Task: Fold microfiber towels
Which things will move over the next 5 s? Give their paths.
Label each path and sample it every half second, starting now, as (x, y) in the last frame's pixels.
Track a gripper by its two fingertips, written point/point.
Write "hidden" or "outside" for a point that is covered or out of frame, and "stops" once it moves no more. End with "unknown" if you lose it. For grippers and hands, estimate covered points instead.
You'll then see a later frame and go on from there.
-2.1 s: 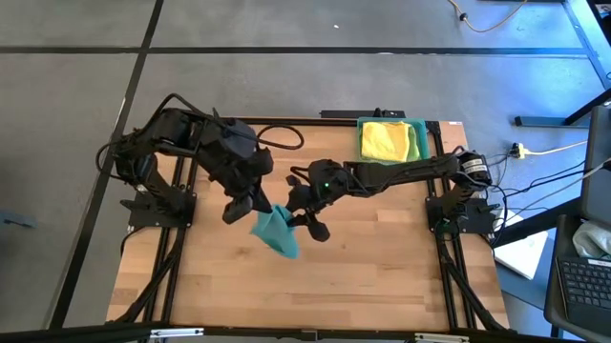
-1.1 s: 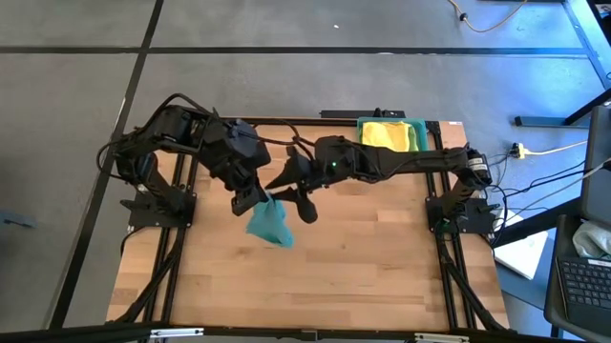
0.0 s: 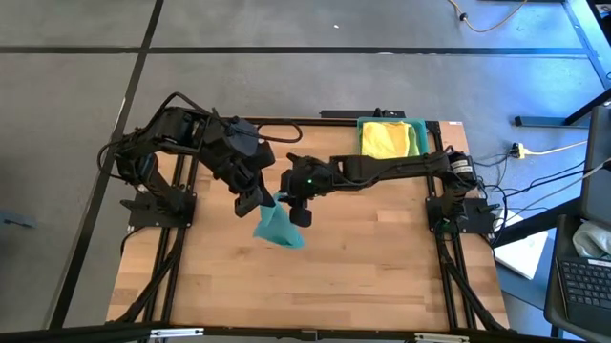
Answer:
teal microfiber towel: (278, 225) (276, 234) (284, 213) (293, 207) (295, 192) (301, 203) (311, 238) (318, 252) (315, 233) (316, 218) (318, 209)
robot's left gripper: (274, 206)/(274, 206) (259, 217)/(259, 217) (265, 210)/(265, 210) (261, 216)/(261, 216) (266, 177)/(266, 177) (258, 201)/(258, 201) (257, 264)/(257, 264) (256, 232)/(256, 232) (309, 199)/(310, 203) (320, 211)/(321, 219) (321, 226)/(322, 234)
robot's right gripper: (278, 200)/(279, 192) (290, 199)/(290, 199) (298, 182)/(298, 181) (316, 173)/(316, 173) (322, 151)/(322, 151) (342, 187)/(342, 186) (354, 257)/(354, 257) (336, 223)/(336, 222) (327, 210)/(327, 210) (324, 197)/(324, 197) (324, 193)/(324, 193)

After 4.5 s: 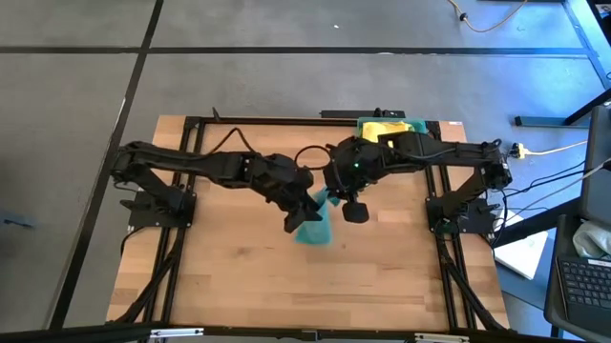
teal microfiber towel: (316, 218) (318, 209) (320, 200) (323, 191) (316, 178) stops
robot's left gripper: (320, 211)/(321, 219) (321, 226)/(322, 234) (311, 233)/(313, 242) (306, 213)/(309, 222) (310, 203)/(313, 213) (302, 186)/(307, 196) (311, 187)/(315, 198) (320, 188)/(324, 198) (321, 187)/(325, 197) (320, 187)/(323, 194) (308, 196)/(308, 196)
robot's right gripper: (324, 197)/(324, 197) (324, 193)/(324, 193) (326, 182)/(326, 182) (333, 169)/(333, 169) (325, 146)/(325, 146) (326, 144)/(326, 143) (324, 142)/(324, 142) (323, 141)/(323, 140) (326, 146)/(326, 145) (325, 144)/(325, 144) (330, 147)/(330, 147)

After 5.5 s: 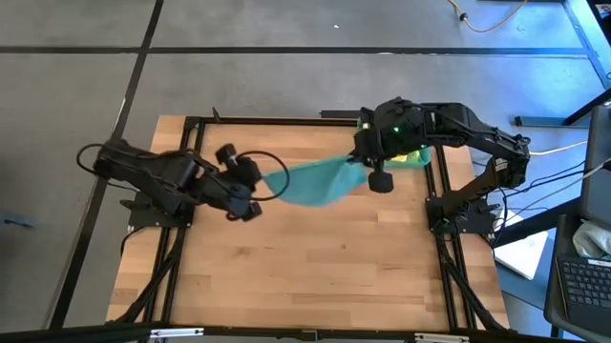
teal microfiber towel: (314, 181) (304, 183) (293, 185) (297, 197) (301, 209) (306, 248) (301, 252) (301, 252) (303, 250) stops
robot's left gripper: (263, 178)/(263, 178) (248, 166)/(248, 166) (246, 166)/(246, 166) (239, 146)/(239, 146) (249, 206)/(249, 206) (255, 254)/(255, 254) (254, 251)/(254, 251) (260, 245)/(260, 245) (263, 237)/(263, 237) (264, 230)/(266, 232) (259, 252)/(261, 256)
robot's right gripper: (345, 160)/(345, 160) (347, 170)/(347, 170) (340, 176)/(340, 175) (335, 141)/(335, 141) (344, 216)/(343, 216) (351, 260)/(351, 260) (339, 252)/(339, 251) (343, 257)/(343, 256) (349, 243)/(348, 242) (346, 236)/(346, 234) (352, 239)/(352, 232)

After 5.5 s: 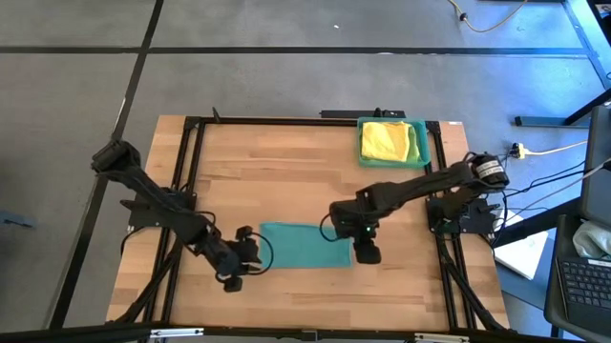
robot's left gripper: (261, 264)/(260, 270) (263, 262)/(260, 273) (263, 264)/(259, 274) (267, 259)/(266, 267) (276, 258)/(276, 258) (269, 255)/(270, 255) (267, 260)/(267, 263) (260, 266)/(258, 275) (264, 258)/(262, 269) stops
robot's right gripper: (358, 257)/(356, 249) (359, 253)/(359, 245) (354, 254)/(355, 245) (340, 250)/(341, 241) (336, 257)/(336, 248) (332, 271)/(333, 263) (340, 273)/(340, 265) (353, 269)/(350, 261) (345, 274)/(342, 258) (347, 273)/(346, 261) (348, 265)/(348, 265)

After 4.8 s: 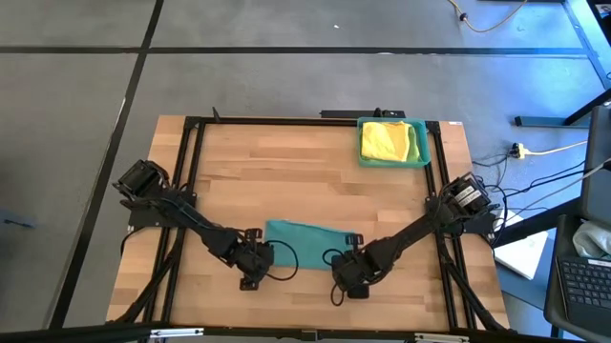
teal microfiber towel: (308, 245) (309, 248) (307, 242) (305, 226) (301, 223) (300, 225) (301, 219) (298, 197) (296, 186) (292, 199) (290, 215)
robot's left gripper: (263, 259)/(262, 270) (267, 265)/(267, 267) (258, 257)/(258, 257) (250, 213)/(250, 213) (250, 209)/(250, 209) (245, 193)/(245, 193) (252, 204)/(252, 204) (241, 189)/(241, 189) (236, 188)/(236, 188) (239, 213)/(239, 213) (235, 201)/(235, 201)
robot's right gripper: (347, 268)/(347, 263) (351, 265)/(350, 264) (353, 251)/(353, 250) (346, 223)/(346, 222) (344, 226)/(344, 226) (340, 202)/(340, 202) (331, 214)/(331, 214) (328, 191)/(328, 190) (329, 169)/(329, 168) (336, 216)/(336, 216) (332, 197)/(332, 196)

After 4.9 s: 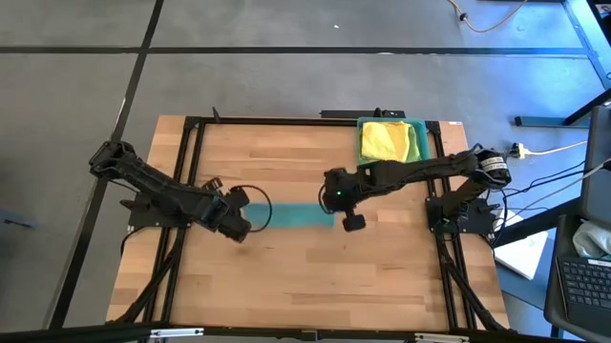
teal microfiber towel: (288, 214) (296, 219) (303, 223) (309, 227) (308, 228) (305, 233) (302, 233) (300, 232) (297, 231) stops
robot's left gripper: (235, 206)/(235, 206) (238, 207)/(238, 207) (237, 235)/(237, 235) (227, 209)/(227, 209) (267, 220)/(268, 222) (295, 215)/(299, 222) (314, 193)/(317, 202) (310, 196)/(313, 205) (316, 199)/(319, 208) (314, 198)/(317, 206) (312, 199)/(315, 204)
robot's right gripper: (333, 208)/(333, 207) (330, 201)/(330, 201) (339, 246)/(339, 246) (334, 201)/(334, 201) (332, 202)/(332, 201) (334, 210)/(334, 209) (318, 202)/(318, 202) stops

